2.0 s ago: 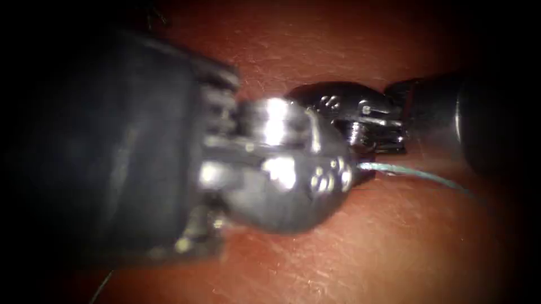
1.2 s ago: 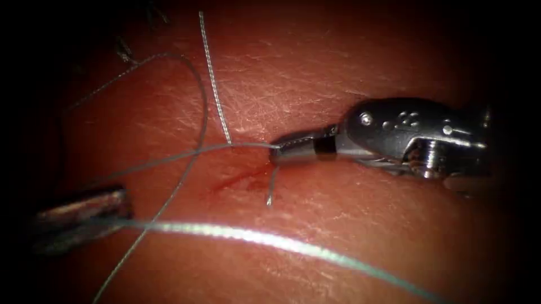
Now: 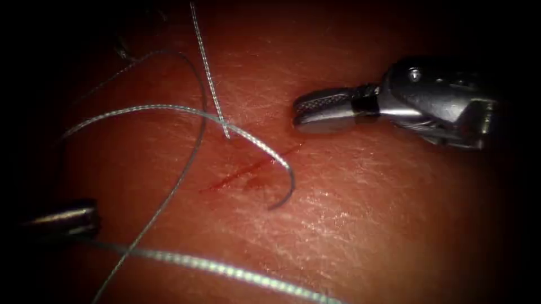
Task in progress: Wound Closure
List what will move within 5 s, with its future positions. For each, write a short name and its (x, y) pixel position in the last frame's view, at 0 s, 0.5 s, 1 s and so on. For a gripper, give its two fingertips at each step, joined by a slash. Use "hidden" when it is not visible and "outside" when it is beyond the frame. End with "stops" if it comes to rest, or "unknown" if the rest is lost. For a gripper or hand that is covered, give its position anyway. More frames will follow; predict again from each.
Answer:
blue-green suture thread: (193, 173) (218, 166) (229, 162) (236, 160) (233, 163) (223, 166) (219, 168) (238, 163) (249, 145) (250, 136) (252, 141)
left gripper: (94, 206)/(96, 228) (220, 217)/(222, 235) (294, 219)/(295, 235) (337, 213)/(337, 229) (338, 231)/(338, 248) (320, 261)/(321, 279) (290, 261)/(292, 280) (212, 141)/(213, 161) (208, 46)/(209, 66) (233, 10)/(234, 28) (229, 17)/(231, 32)
right gripper: (294, 105)/(295, 123) (222, 124)/(222, 139) (184, 119)/(184, 134) (162, 123)/(162, 142) (165, 121)/(165, 153) (181, 113)/(182, 162) (191, 114)/(193, 179) (177, 155)/(181, 224) (166, 180)/(175, 251) (167, 183)/(179, 256) (171, 180)/(183, 254)

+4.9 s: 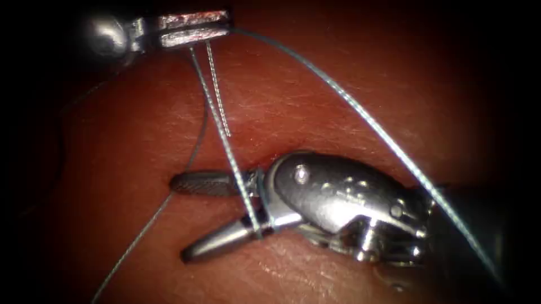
blue-green suture thread: (252, 139) (253, 145) (254, 149) (254, 149) (255, 148) (253, 150) (249, 151) (252, 143) (256, 136) stops
left gripper: (229, 14)/(231, 30) (227, 26)/(230, 41) (236, 33)/(239, 48) (236, 40)/(239, 54) (221, 48)/(225, 62) (200, 60)/(205, 75) (181, 63)/(186, 78) (183, 31)/(189, 46) (203, 6)/(208, 20) (214, 13)/(219, 27) (225, 21)/(230, 35)
right gripper: (171, 182)/(183, 257) (173, 170)/(184, 242) (170, 155)/(180, 226) (168, 132)/(176, 201) (183, 101)/(187, 164) (208, 72)/(208, 129) (214, 65)/(214, 120) (212, 79)/(212, 135) (208, 95)/(208, 152) (201, 91)/(205, 149) (194, 87)/(202, 145)

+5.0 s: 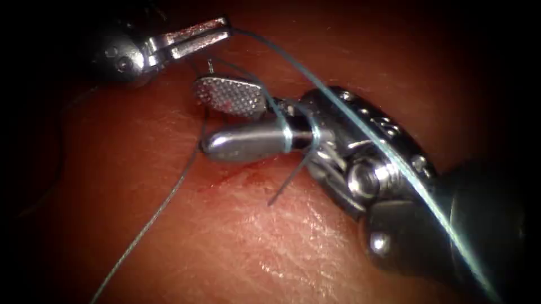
blue-green suture thread: (258, 139) (260, 141) (262, 142) (259, 149) (256, 156) (255, 160) (258, 163) (256, 170) (248, 173) stops
left gripper: (225, 21)/(230, 35) (215, 44)/(221, 59) (207, 70)/(212, 84) (207, 87)/(212, 102) (206, 104)/(211, 119) (216, 118)/(220, 134) (253, 140)/(258, 156) (271, 169)/(275, 186) (255, 182)/(260, 198) (248, 180)/(253, 196) (243, 178)/(247, 195)
right gripper: (194, 87)/(202, 145) (213, 64)/(218, 116) (227, 45)/(232, 92) (226, 46)/(231, 93) (225, 47)/(231, 94) (225, 47)/(231, 94) (228, 50)/(231, 95) (230, 63)/(228, 108) (230, 82)/(216, 123) (208, 85)/(192, 120) (210, 89)/(205, 109)

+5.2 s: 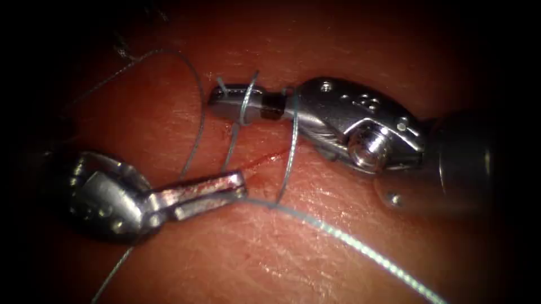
blue-green suture thread: (245, 171) (241, 162) (246, 141) (245, 135) (240, 140) (232, 151) (226, 157) (221, 159) (216, 160) (253, 150) (264, 150)
left gripper: (241, 177)/(245, 194) (176, 127)/(180, 144) (161, 47)/(166, 62) outside outside outside outside outside outside (265, 75)/(275, 95) (257, 101)/(264, 121)
right gripper: (211, 91)/(210, 104) (233, 98)/(231, 111) (233, 129)/(230, 144) (249, 172)/(247, 188) (273, 216)/(271, 231) (286, 272)/(285, 279) (270, 260)/(269, 272) (234, 190)/(231, 220) (197, 120)/(194, 167) (163, 71)/(165, 114) (172, 47)/(171, 81)

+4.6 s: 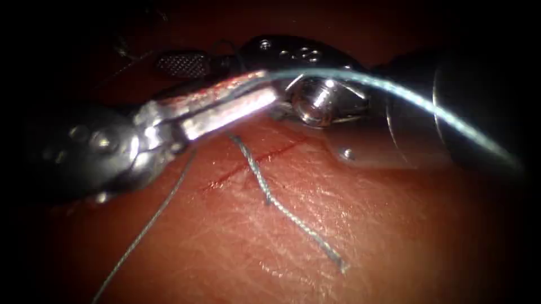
left gripper: (265, 75)/(275, 95) (255, 108)/(261, 127) (226, 112)/(232, 130) (208, 104)/(215, 121) (216, 107)/(223, 124) (232, 115)/(239, 133) (247, 123)/(254, 143) (222, 117)/(229, 134) (186, 100)/(194, 116) (182, 84)/(188, 101) (195, 83)/(202, 99)
right gripper: (156, 62)/(159, 103) (176, 43)/(174, 76) (210, 44)/(217, 75) (225, 69)/(241, 101) (218, 89)/(236, 122) (211, 102)/(229, 134) (203, 114)/(221, 147) (160, 64)/(178, 109) (184, 74)/(209, 117) (190, 112)/(219, 160) (214, 153)/(256, 190)

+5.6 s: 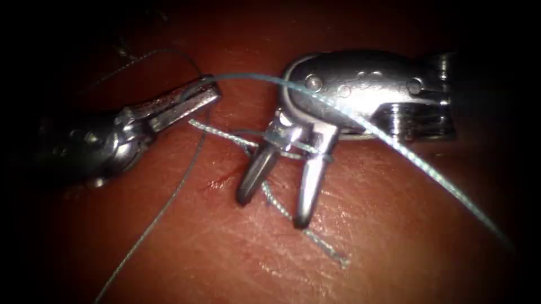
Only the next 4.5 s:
blue-green suture thread: (266, 148) (270, 165) (270, 173) (266, 176) (253, 187) (239, 198) (230, 208) (236, 213) (239, 203) (236, 194)
left gripper: (211, 80)/(217, 96) (200, 105)/(205, 120) (199, 111)/(205, 127) (188, 111)/(194, 127) (185, 178)/(191, 190) (181, 245)/(188, 253) (178, 299)/(186, 303) outside outside outside
right gripper: (242, 202)/(301, 225) (276, 236)/(339, 260) (266, 254)/(328, 275) (279, 270)/(292, 276) (265, 217)/(278, 224) (251, 165)/(264, 172) (235, 123)/(248, 132) (212, 128)/(223, 137) (198, 100)/(207, 111) (193, 87)/(202, 99)

